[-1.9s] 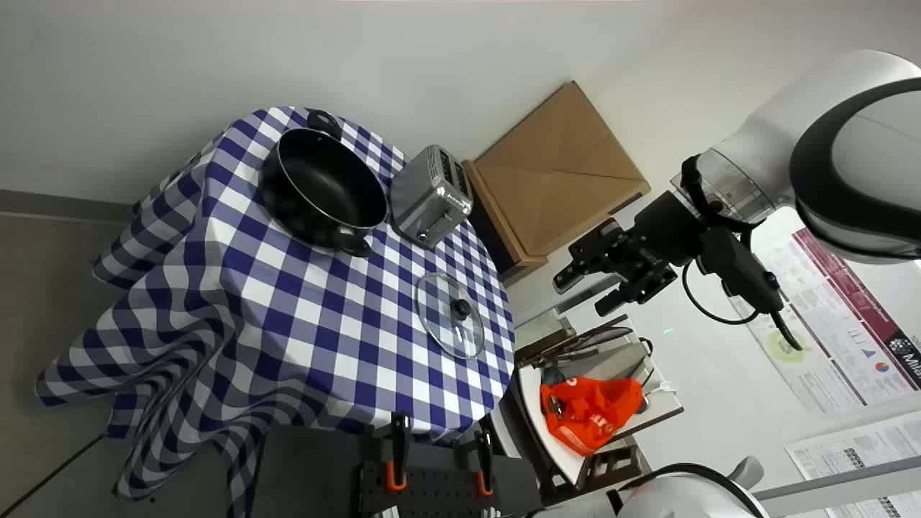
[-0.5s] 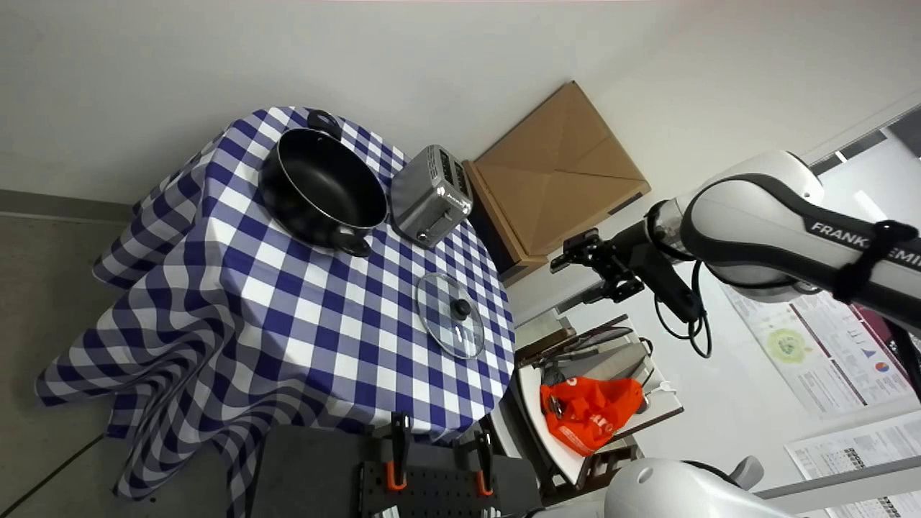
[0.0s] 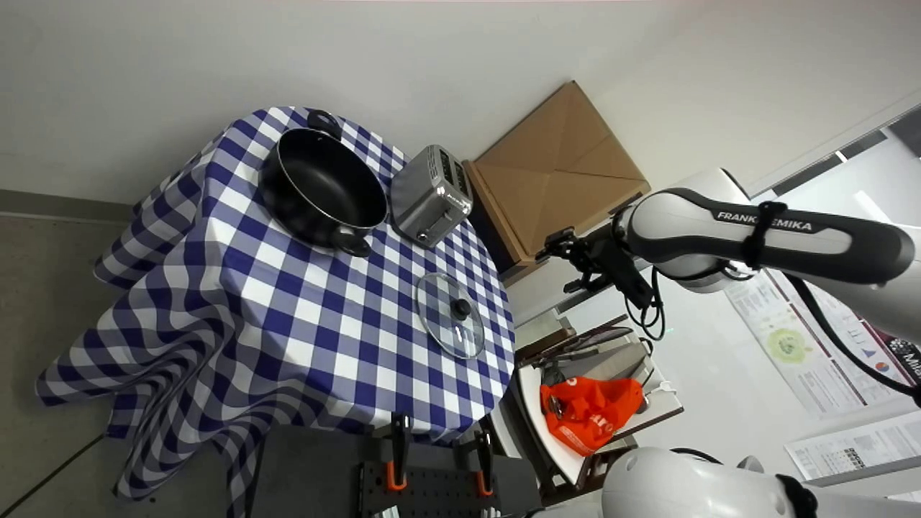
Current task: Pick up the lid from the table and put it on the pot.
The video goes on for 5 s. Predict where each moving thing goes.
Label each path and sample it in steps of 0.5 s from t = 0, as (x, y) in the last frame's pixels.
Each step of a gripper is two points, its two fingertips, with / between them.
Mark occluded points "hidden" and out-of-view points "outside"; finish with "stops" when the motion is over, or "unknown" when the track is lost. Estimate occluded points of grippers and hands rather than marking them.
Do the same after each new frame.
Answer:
glass lid with black knob: (450, 315) (450, 315) (450, 315) (450, 315) (450, 315) (450, 315) (451, 315) (459, 312) (466, 292) (468, 243) (457, 193)
gripper: (564, 288)/(537, 262) (546, 291)/(520, 267) (521, 291)/(495, 269) (500, 298)/(474, 278) (485, 307)/(458, 289) (475, 320)/(453, 305) (469, 314)/(455, 305) (474, 312)/(458, 303) (489, 295)/(472, 287) (493, 236)/(477, 227) (484, 184)/(467, 175)

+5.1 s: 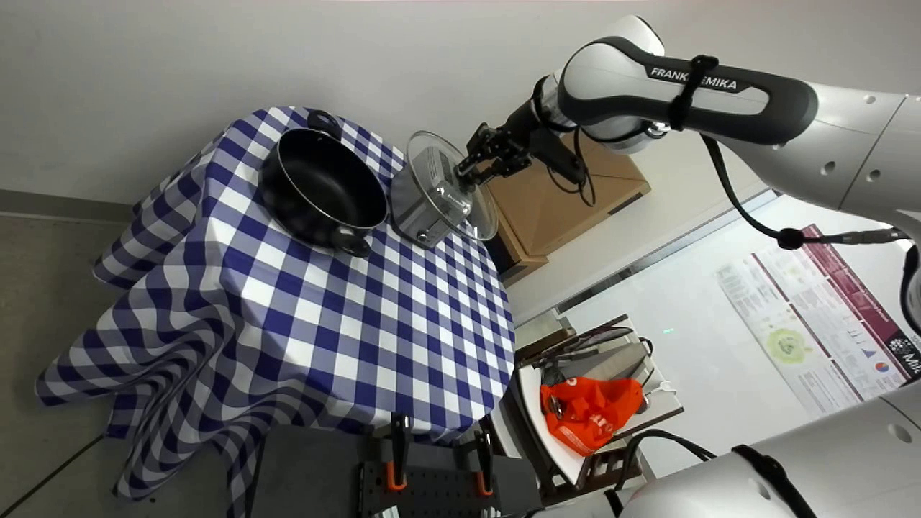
glass lid with black knob: (452, 186) (427, 181) (400, 177) (395, 172) (390, 169) (385, 176) (374, 189) (361, 185) (348, 181) (339, 178) (336, 177)
gripper: (478, 181)/(462, 172) (452, 174)/(436, 169) (426, 168)/(409, 166) (416, 171)/(399, 170) (416, 159)/(399, 157) (412, 169)/(395, 167) (400, 182)/(383, 182) (387, 185)/(370, 184) (374, 169)/(356, 168) (366, 170)/(348, 169) (363, 167)/(345, 166)

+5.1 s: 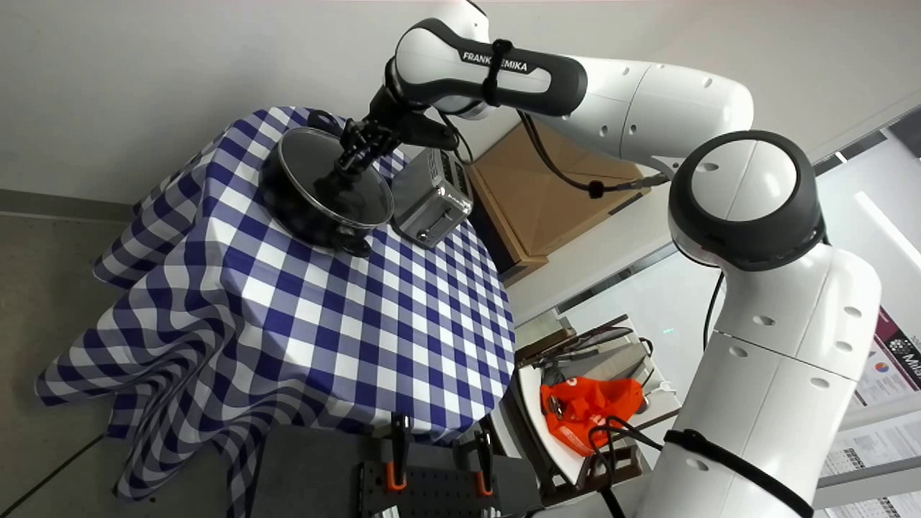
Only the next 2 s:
gripper: (363, 168)/(345, 167) (362, 168)/(344, 167) (364, 165)/(340, 162) (378, 151)/(342, 140) (409, 138)/(373, 119)

